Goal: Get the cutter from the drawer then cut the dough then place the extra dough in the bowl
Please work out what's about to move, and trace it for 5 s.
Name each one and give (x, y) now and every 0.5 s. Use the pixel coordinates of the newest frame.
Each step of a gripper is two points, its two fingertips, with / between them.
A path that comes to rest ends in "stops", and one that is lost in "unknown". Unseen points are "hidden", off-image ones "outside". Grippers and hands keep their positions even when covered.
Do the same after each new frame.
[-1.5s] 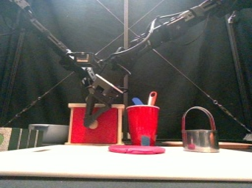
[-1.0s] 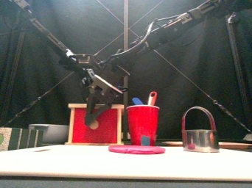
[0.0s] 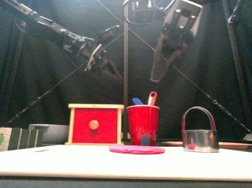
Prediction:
round metal cutter with handle: (200, 133) (200, 133) (200, 133) (177, 119) (141, 118) (136, 123) (136, 127) stops
robot's left gripper: (118, 79)/(118, 79) (106, 44)/(106, 43) (103, 51)/(103, 51) (96, 66)/(96, 66) (91, 73)/(91, 73) (89, 76)/(89, 76) (89, 77)/(89, 76) (89, 75)/(89, 74) (95, 68)/(96, 61) (110, 73)/(112, 62) (114, 71)/(115, 61)
robot's right gripper: (151, 72)/(150, 73) (203, 95)/(192, 102) (200, 107)/(187, 110) (176, 89)/(173, 92) (141, 93)/(140, 95) (135, 96)/(134, 98) (136, 102)/(136, 104) (132, 93)/(132, 98) (146, 63)/(142, 76) (163, 75)/(154, 88) (167, 74)/(157, 92)

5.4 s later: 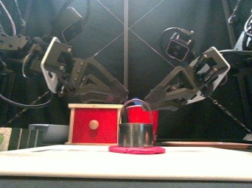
robot's left gripper: (110, 90)/(113, 84) (110, 99)/(111, 94) (114, 106)/(114, 102) (112, 110)/(112, 109) (106, 119)/(104, 118) (104, 124)/(101, 124) (103, 128)/(99, 128) (103, 133)/(99, 133) (102, 136)/(98, 136) (99, 141)/(95, 141) (97, 142)/(93, 142)
robot's right gripper: (155, 88)/(148, 101) (157, 91)/(151, 104) (154, 99)/(148, 111) (153, 105)/(150, 112) (155, 114)/(152, 119) (162, 123)/(159, 127) (167, 132)/(164, 135) (173, 139)/(169, 141) (171, 139)/(168, 142) stops

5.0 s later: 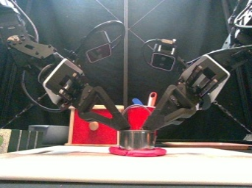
round metal cutter with handle: (137, 131) (137, 131) (137, 131) (138, 130) (137, 130) (133, 129) (132, 129) stops
flat pink dough: (138, 151) (138, 151) (138, 151) (138, 151) (137, 151) (133, 150) (131, 150) stops
robot's left gripper: (97, 142)/(93, 142) (97, 143)/(93, 143) (97, 143)/(93, 144) (98, 140)/(94, 140) (102, 135)/(94, 133) (106, 123)/(99, 118) (117, 98)/(112, 88) (109, 79)/(104, 67) (100, 113)/(98, 112) (100, 123)/(99, 123) (98, 120)/(96, 119)
robot's right gripper: (169, 140)/(166, 143) (168, 140)/(165, 143) (169, 142)/(166, 144) (165, 136)/(162, 139) (165, 129)/(159, 137) (154, 113)/(148, 124) (143, 94)/(138, 107) (139, 95)/(134, 105) (138, 93)/(133, 103) stops

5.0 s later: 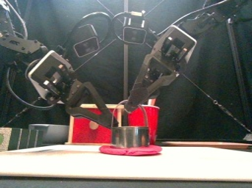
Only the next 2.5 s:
robot's left gripper: (98, 119)/(97, 118) (105, 94)/(103, 92) (95, 109)/(93, 108) (95, 128)/(92, 128) (95, 133)/(92, 134) (95, 134)/(92, 134)

